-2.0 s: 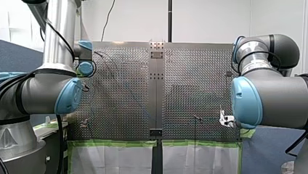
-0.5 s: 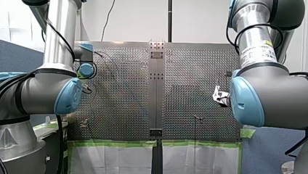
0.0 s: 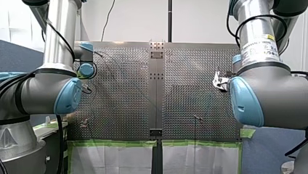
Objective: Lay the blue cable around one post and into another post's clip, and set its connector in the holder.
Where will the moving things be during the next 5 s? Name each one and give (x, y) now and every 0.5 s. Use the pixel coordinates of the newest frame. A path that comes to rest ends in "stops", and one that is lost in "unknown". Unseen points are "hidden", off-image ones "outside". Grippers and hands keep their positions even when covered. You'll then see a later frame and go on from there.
blue cable: (146, 98) (149, 92) (149, 91) stops
robot's right gripper: (222, 88) (224, 74) (226, 72) (230, 74) (232, 74) (232, 72) (232, 76) (231, 74) stops

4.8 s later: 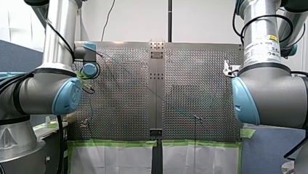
robot's left gripper: (92, 69) (92, 69) (92, 70) (93, 70) (93, 65) (94, 63) (92, 62) (93, 53) (98, 45) (98, 39) (98, 35)

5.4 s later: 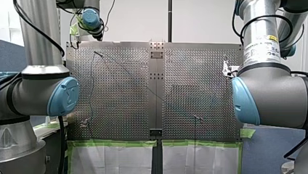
robot's left gripper: (99, 35) (100, 35) (102, 36) (104, 46) (103, 47) (98, 42) (96, 43) (97, 44) (97, 44) (102, 47) (112, 62)

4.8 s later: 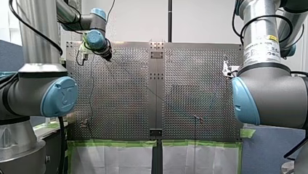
robot's left gripper: (109, 55) (117, 73) (128, 91) (134, 110) (135, 121) (134, 119) (134, 107) (133, 101) (134, 95) stops

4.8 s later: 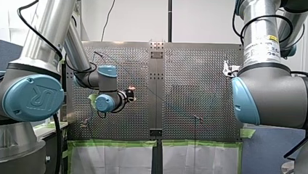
robot's right gripper: (230, 74) (231, 73) (232, 73) (234, 73) (236, 73) (238, 74) (240, 74) (244, 75) (250, 70) (239, 62) (228, 75)

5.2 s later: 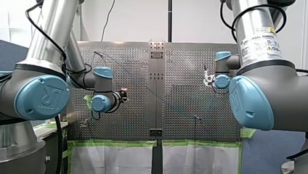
robot's left gripper: (125, 96) (123, 97) (122, 97) (121, 97) (120, 98) (121, 98) (121, 98) (123, 97) (123, 98) (120, 99) (116, 102)
robot's right gripper: (224, 78) (213, 85) (202, 93) (192, 103) (184, 110) (177, 114) (177, 120) (183, 118) (181, 114) (173, 111) (162, 110)

